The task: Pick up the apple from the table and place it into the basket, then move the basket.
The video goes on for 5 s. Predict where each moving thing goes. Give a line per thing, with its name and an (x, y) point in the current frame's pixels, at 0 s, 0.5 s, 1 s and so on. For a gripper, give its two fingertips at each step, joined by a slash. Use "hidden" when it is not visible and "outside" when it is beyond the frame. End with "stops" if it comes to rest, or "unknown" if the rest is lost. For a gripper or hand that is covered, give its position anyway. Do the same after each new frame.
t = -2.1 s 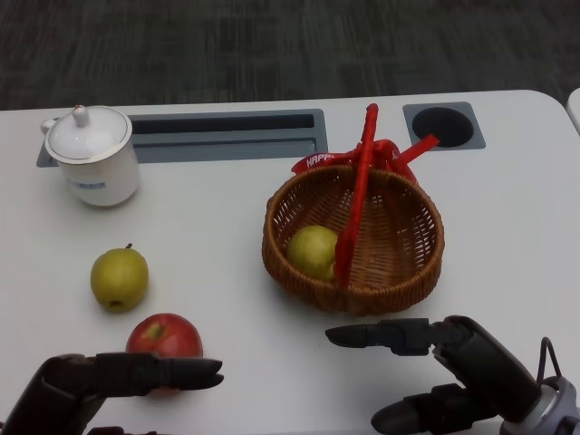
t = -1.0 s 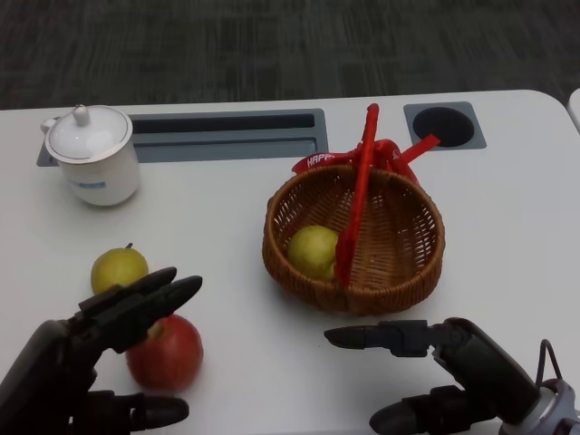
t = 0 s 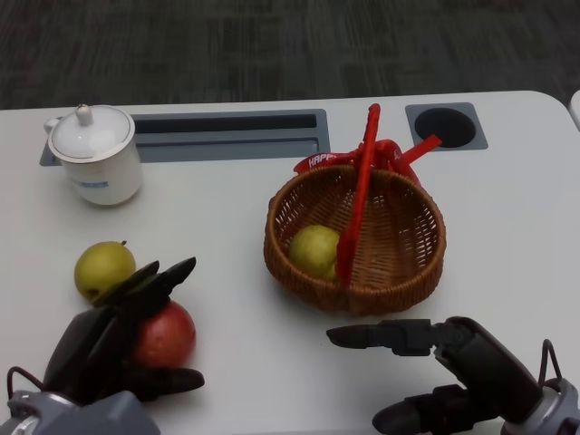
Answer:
red apple: (158, 337) (159, 347) (165, 341) (168, 331) (178, 251) (237, 184) (266, 202) (295, 220) (324, 237) (364, 256) (378, 266)
yellow-green pear with stem: (105, 272) (80, 273) (91, 277) (81, 275) stops
left gripper: (204, 380)/(196, 260) (204, 395)/(202, 285) (212, 389)/(220, 304) (217, 380)/(223, 295) (231, 300)/(230, 213) (285, 231)/(285, 137) (305, 233)/(304, 130) (324, 236)/(324, 123) (343, 238)/(344, 116) (320, 244)/(324, 103) (272, 286)/(279, 148)
right gripper: (373, 422)/(326, 334) (374, 422)/(327, 333) (368, 426)/(321, 340) (365, 429)/(319, 342) (367, 429)/(322, 343) (365, 430)/(322, 343) (371, 431)/(327, 348) (377, 433)/(331, 353) (383, 433)/(336, 359) (420, 398)/(371, 308) (446, 341)/(400, 249)

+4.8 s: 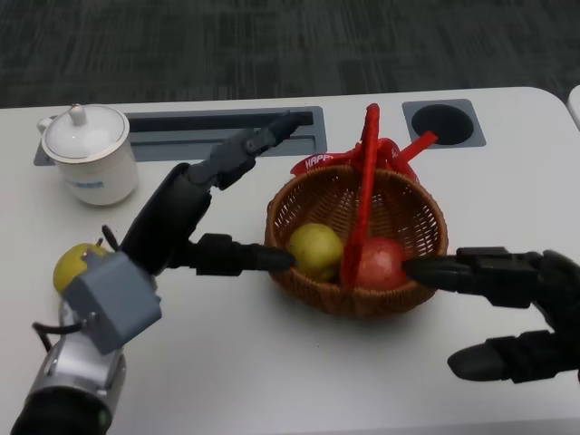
red apple: (377, 267) (381, 264) (382, 263) (382, 265) (376, 280) (377, 268) (378, 256) (375, 240) (372, 222) (375, 204) (400, 182)
wicker basket with red handle: (356, 234) (357, 235) (359, 235) (359, 235) (361, 242) (360, 238) (360, 234) (358, 225) (355, 215) (358, 201) (382, 173)
round yellow-green pear: (314, 251) (317, 251) (319, 251) (319, 251) (319, 256) (319, 252) (320, 248) (321, 242) (322, 236) (327, 225) (348, 192)
left gripper: (295, 261)/(304, 116) (236, 323)/(242, 196) (238, 342)/(246, 220) (244, 338)/(253, 220) (260, 338)/(268, 218) (266, 344)/(269, 225) (272, 350)/(271, 232) (270, 347)/(265, 230) (267, 342)/(258, 226) (259, 348)/(247, 233) (231, 396)/(220, 281)
right gripper: (449, 362)/(401, 266) (441, 308)/(398, 224) (436, 286)/(385, 225) (449, 322)/(385, 275) (457, 359)/(382, 322) (447, 328)/(391, 288) (438, 297)/(400, 255) (432, 284)/(398, 243) (426, 275)/(393, 236) (423, 264)/(391, 227) (424, 241)/(398, 204)

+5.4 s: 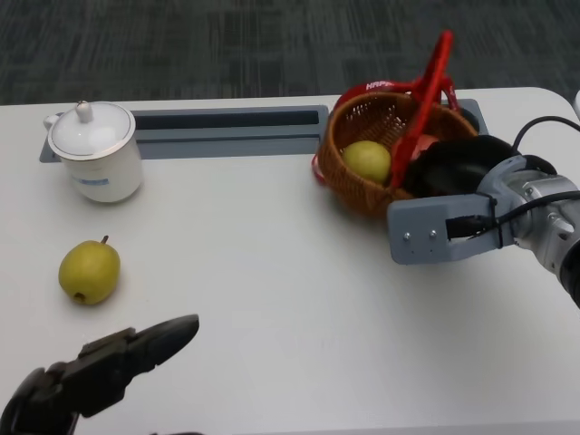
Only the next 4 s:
red apple: (420, 165) hidden hidden (471, 159) stops
wicker basket with red handle: (401, 150) (456, 143) (454, 150) stops
round yellow-green pear: (365, 166) (426, 145) (416, 156) stops
left gripper: (208, 433)/(198, 320) (186, 433)/(179, 419) (197, 433)/(193, 419) (212, 433)/(213, 362) (218, 416)/(222, 311) (214, 381)/(219, 269) (204, 361)/(213, 253) (199, 369)/(210, 268) (194, 376)/(208, 279)
right gripper: (426, 223)/(403, 186) (480, 198)/(455, 159) (481, 201)/(459, 150) (478, 194)/(472, 119) (503, 194)/(493, 102) (492, 243)/(467, 141) (421, 323)/(386, 217) (377, 352)/(336, 247) (342, 375)/(295, 270)

